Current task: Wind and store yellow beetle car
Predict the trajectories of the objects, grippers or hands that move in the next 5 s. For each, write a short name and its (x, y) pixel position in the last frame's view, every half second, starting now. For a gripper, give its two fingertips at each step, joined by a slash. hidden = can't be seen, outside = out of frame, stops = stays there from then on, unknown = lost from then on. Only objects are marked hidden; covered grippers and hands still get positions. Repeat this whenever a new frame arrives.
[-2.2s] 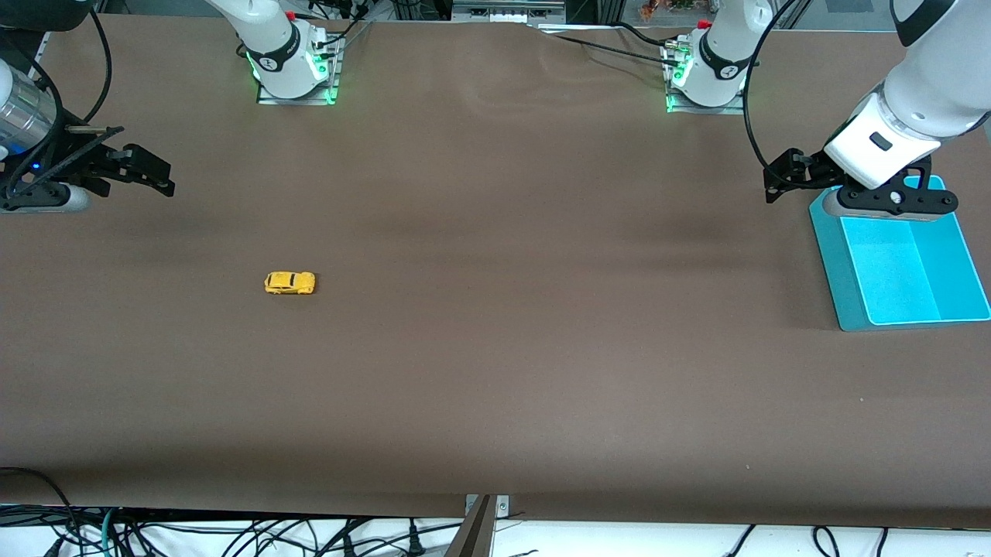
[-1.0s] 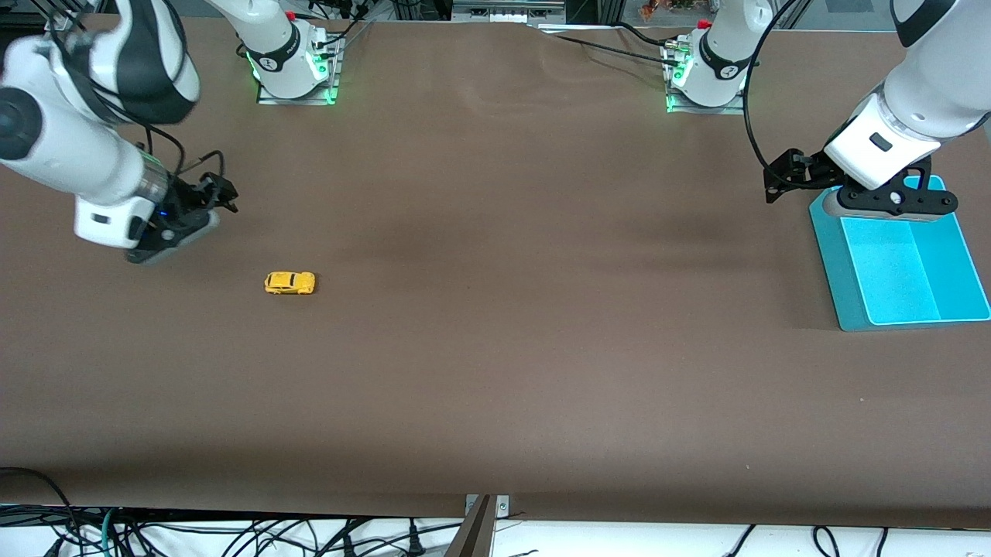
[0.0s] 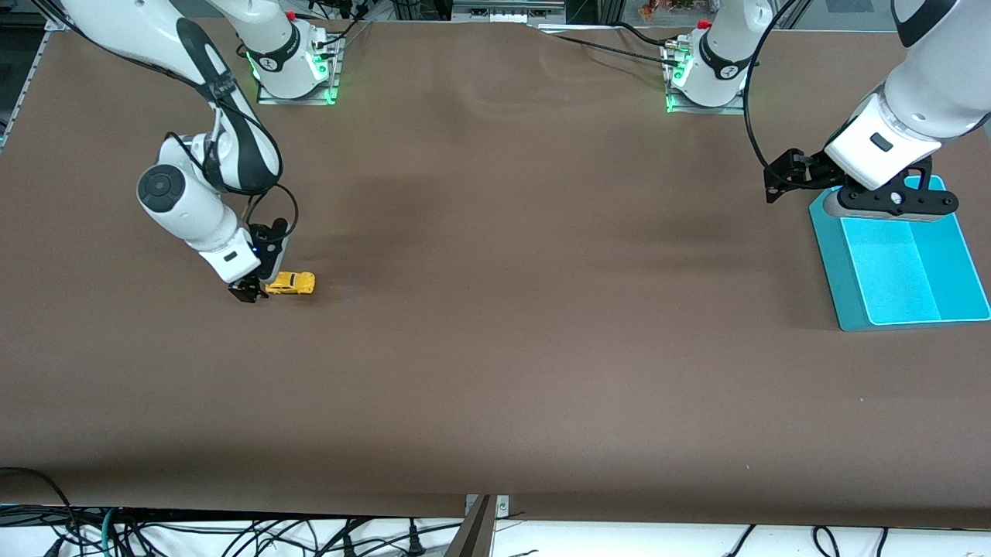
yellow beetle toy car: (290, 283) (290, 283) (290, 283) (284, 284) (270, 286) (225, 288) (209, 287) (239, 288) (354, 269) (535, 245) (681, 225)
robot's right gripper: (263, 295)/(276, 258) (279, 293)/(287, 265) (284, 289)/(288, 273) (284, 291)/(286, 275) (264, 294)/(266, 278) (211, 294)/(216, 278) (195, 292)/(200, 277) (215, 310)/(220, 280) (197, 325)/(204, 282) (139, 319)/(167, 274) (108, 257)/(159, 226)

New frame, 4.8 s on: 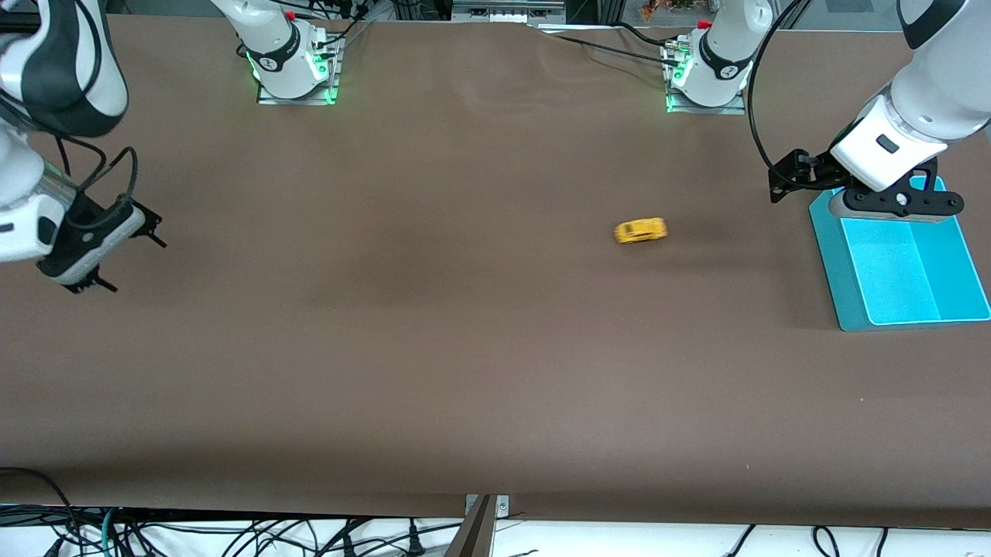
yellow beetle toy car: (641, 231) (745, 215) (785, 209) (787, 209) stops
robot's left gripper: (775, 196)/(836, 200) (778, 197)/(839, 200) (778, 197)/(838, 200) (791, 211)/(846, 219) (800, 191)/(847, 213) (805, 198)/(837, 232) (788, 199)/(808, 235) (781, 195)/(797, 231) (780, 196)/(796, 230) (778, 198)/(792, 230) (783, 209)/(789, 228)
robot's right gripper: (115, 284)/(159, 245) (103, 223)/(159, 205) (93, 203)/(151, 193) (95, 197)/(153, 189) (97, 190)/(154, 183) (95, 190)/(153, 183) (93, 189)/(152, 183) (111, 187)/(170, 184) stops

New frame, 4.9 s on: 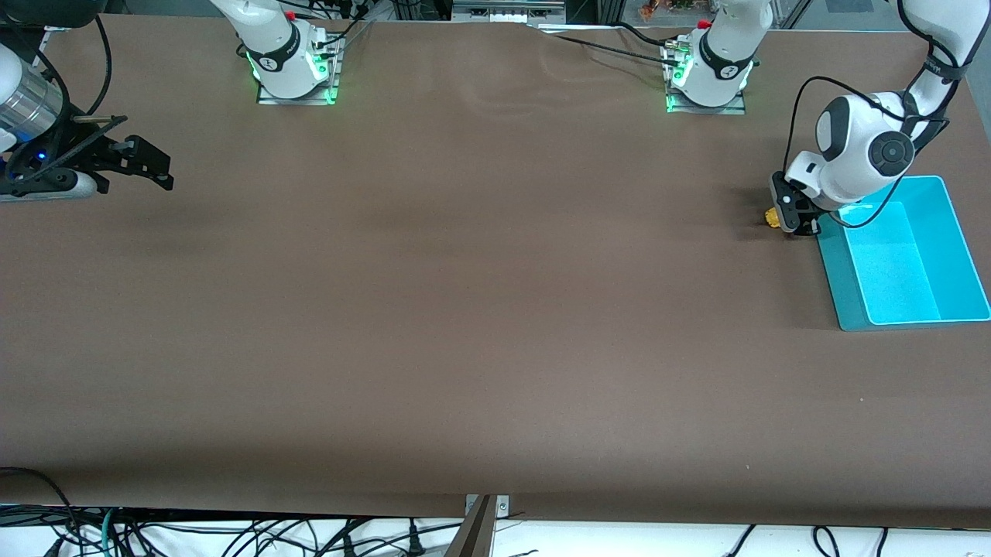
yellow beetle toy car: (788, 215) (793, 218) (799, 221) (856, 237) (886, 252) (875, 260) (875, 260) (875, 260) (875, 260) hidden (875, 260)
robot's left gripper: (782, 208)/(788, 226) (772, 212)/(777, 231) (795, 207)/(799, 230) (882, 228)/(884, 252) (879, 246)/(880, 267) (878, 244)/(879, 277) (903, 239)/(908, 282) (901, 235)/(914, 282) (858, 220)/(887, 267) (768, 218)/(820, 249) (799, 228)/(856, 236)

